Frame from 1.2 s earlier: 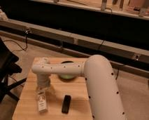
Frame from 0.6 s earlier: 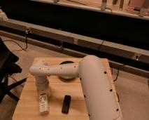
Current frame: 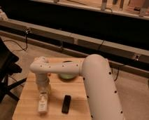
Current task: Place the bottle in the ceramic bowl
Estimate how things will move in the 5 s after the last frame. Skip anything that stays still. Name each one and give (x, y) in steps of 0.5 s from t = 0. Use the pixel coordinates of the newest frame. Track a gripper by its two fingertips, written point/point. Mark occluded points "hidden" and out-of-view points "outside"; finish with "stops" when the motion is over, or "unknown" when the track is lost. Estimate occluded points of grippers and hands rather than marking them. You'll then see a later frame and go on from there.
white labeled bottle: (43, 102) (44, 99) (44, 96) (45, 93) (47, 88) (49, 83) (52, 79) (55, 74) (56, 71) (58, 69) (60, 68)
robot's right gripper: (45, 93)/(44, 93) (46, 90)/(45, 90) (46, 88)/(45, 88) (47, 84)/(47, 84) (49, 80)/(48, 80) (52, 76)/(51, 75) (55, 71)/(54, 70) (58, 67)/(57, 66) (60, 63)/(59, 63) (62, 61)/(61, 61) (65, 60)/(64, 60)

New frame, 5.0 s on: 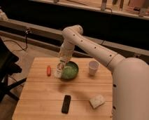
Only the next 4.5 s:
robot's right gripper: (65, 60)/(64, 60) (66, 60)/(65, 60) (66, 60)/(66, 60) (67, 60)/(66, 60) (67, 61)/(67, 60) (68, 61)/(67, 60) (68, 61)/(67, 61) (69, 62)/(66, 60) (71, 64)/(65, 59) (72, 65)/(64, 57)

